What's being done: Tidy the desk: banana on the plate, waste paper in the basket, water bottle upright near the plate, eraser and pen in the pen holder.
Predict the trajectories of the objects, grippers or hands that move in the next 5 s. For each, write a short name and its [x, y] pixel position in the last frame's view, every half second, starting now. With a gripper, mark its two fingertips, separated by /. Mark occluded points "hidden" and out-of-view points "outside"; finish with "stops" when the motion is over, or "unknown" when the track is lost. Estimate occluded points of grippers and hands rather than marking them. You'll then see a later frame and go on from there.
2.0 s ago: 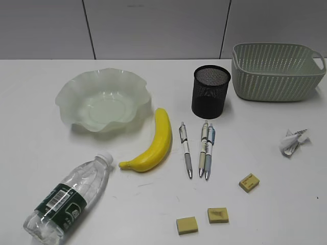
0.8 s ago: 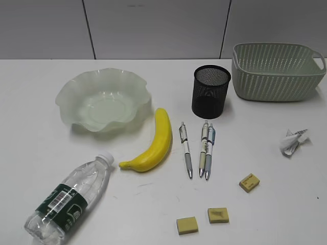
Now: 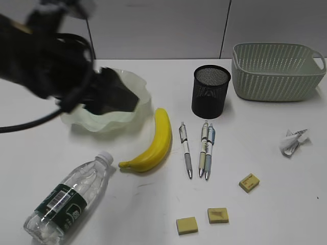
yellow banana: [154, 145] [154, 145] [157, 138] [139, 47] [106, 98] [113, 97] stops
robot's left gripper: [105, 92]/[127, 102] [150, 141]/[172, 154] [150, 152]/[163, 160] [134, 55]/[150, 59] [96, 95]/[117, 97] [51, 62]/[76, 67] outside outside stops
robot's right gripper: outside outside outside outside outside outside outside outside [299, 125]/[326, 133] [294, 138]/[297, 140] [317, 34]/[318, 35]

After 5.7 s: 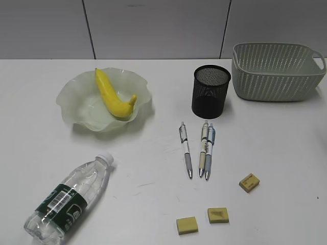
clear water bottle with green label: [69, 199] [69, 199] [69, 199] [72, 195] [78, 168] [80, 142] [86, 137] stops
robot's left gripper: outside outside [69, 140]/[95, 154] [96, 171]/[110, 179] [98, 128]/[112, 135] [69, 98]/[84, 102] [77, 103]/[95, 109] [34, 98]/[59, 107] outside outside outside
robot's right gripper: outside outside outside outside outside outside outside outside outside outside [240, 123]/[257, 123]

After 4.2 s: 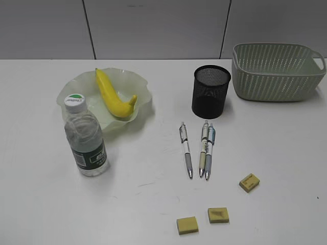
blue and white pen: [209, 152] [209, 152] [209, 152] [211, 152] [213, 152] [220, 144] [214, 69] [207, 38] [210, 68] [211, 81] [211, 81]
robot's left gripper: outside outside outside outside outside outside outside outside outside outside [73, 43]/[95, 51]
robot's right gripper: outside [317, 133]/outside [220, 129]/[236, 129] [209, 133]/[224, 134] [207, 139]/[222, 140] [215, 140]/[221, 140] [216, 25]/[222, 25] [208, 42]/[214, 41] [241, 31]/[263, 26] outside outside

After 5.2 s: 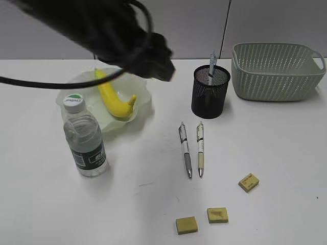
grey and white pen: [186, 150] [186, 150] [182, 149] [193, 109] [222, 44] [220, 59] [210, 81] [210, 81] [210, 81] [210, 81] hidden
robot's left gripper: [148, 69]/[171, 76] [172, 133]/[193, 137] [173, 141]/[187, 144] [185, 119]/[190, 119] outside [221, 42]/[235, 44] [155, 12]/[168, 16] outside outside stops
robot's right gripper: outside outside outside outside outside outside outside outside outside [272, 111]/[290, 108] [195, 124]/[212, 122]

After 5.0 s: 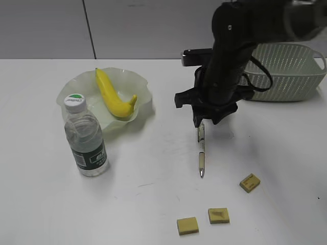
beige and white pen: [201, 149] [201, 149] [201, 116] [203, 31] [215, 37] [214, 82] stops
yellow eraser: [187, 226] [187, 226] [187, 226] [187, 226] [187, 226] [187, 226] [187, 226] [187, 226] [187, 226] [187, 226] [201, 157]
robot's left gripper: outside outside outside outside outside outside outside outside [75, 74]/[90, 89] [180, 194]/[186, 223] [189, 212]/[195, 240]
robot's right gripper: [196, 123]/[213, 121] [197, 135]/[214, 134] [196, 133]/[200, 133] outside [218, 23]/[221, 22] [214, 44]/[229, 41] [325, 45]/outside outside stops

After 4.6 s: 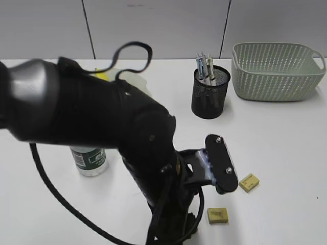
yellow eraser: [187, 226] [205, 140] [223, 55] hidden hidden [208, 108] stops
robot's left gripper: [180, 207]/[185, 236] [189, 215]/[194, 241] [219, 151]/[223, 162] [217, 24]/[225, 27] [209, 52]/[228, 59] [169, 27]/[184, 36] outside outside stops
robot's right gripper: outside outside outside outside outside outside outside outside [290, 130]/[303, 128] [244, 187]/[263, 178] [239, 181]/[259, 168]

